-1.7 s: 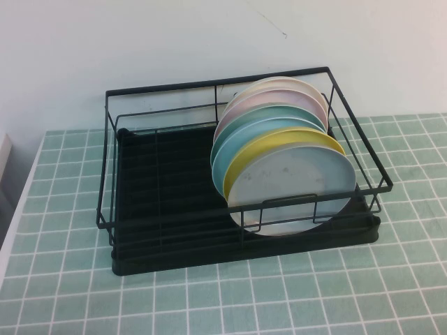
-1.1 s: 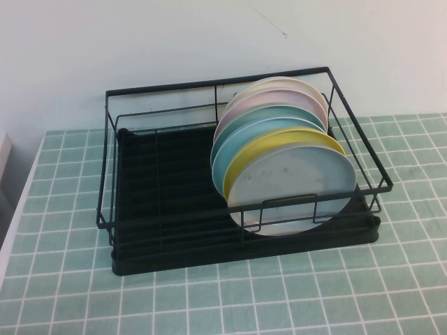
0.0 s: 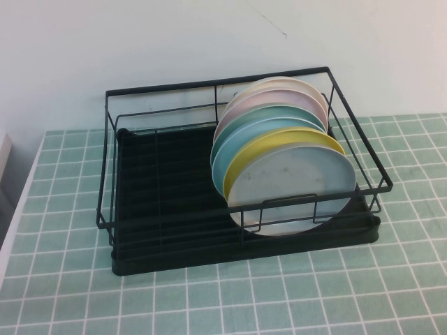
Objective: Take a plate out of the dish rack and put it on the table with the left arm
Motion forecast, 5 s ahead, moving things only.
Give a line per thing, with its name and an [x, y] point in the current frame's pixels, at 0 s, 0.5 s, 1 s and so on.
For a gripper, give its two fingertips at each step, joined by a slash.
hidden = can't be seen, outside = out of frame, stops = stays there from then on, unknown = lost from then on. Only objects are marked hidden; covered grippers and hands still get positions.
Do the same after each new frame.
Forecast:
gray plate: [292, 189] [292, 189] [292, 189] [292, 189] [292, 189] [292, 189] [292, 189] [292, 189] [296, 178] [299, 151] [286, 214]
robot's left gripper: outside outside outside outside [93, 196]/[93, 196] [239, 192]/[239, 192] [255, 157]/[265, 171] [273, 146]/[288, 165] [283, 148]/[286, 153] [264, 85]/[269, 90] [240, 164]/[246, 164]

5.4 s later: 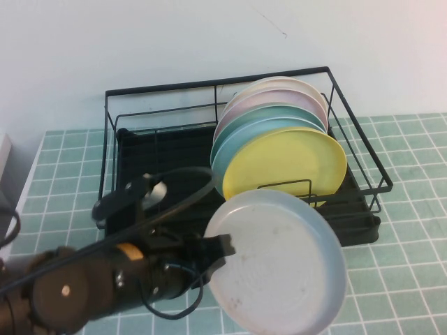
gray plate: [275, 264] [265, 284] [261, 299] [262, 308] stops
robot's left gripper: [215, 259]/[220, 257] [209, 292]/[213, 290] [203, 300]/[214, 297] [190, 270]/[227, 276] [170, 204]/[172, 205] [152, 197]/[153, 197] [44, 209]/[45, 210] outside outside outside outside

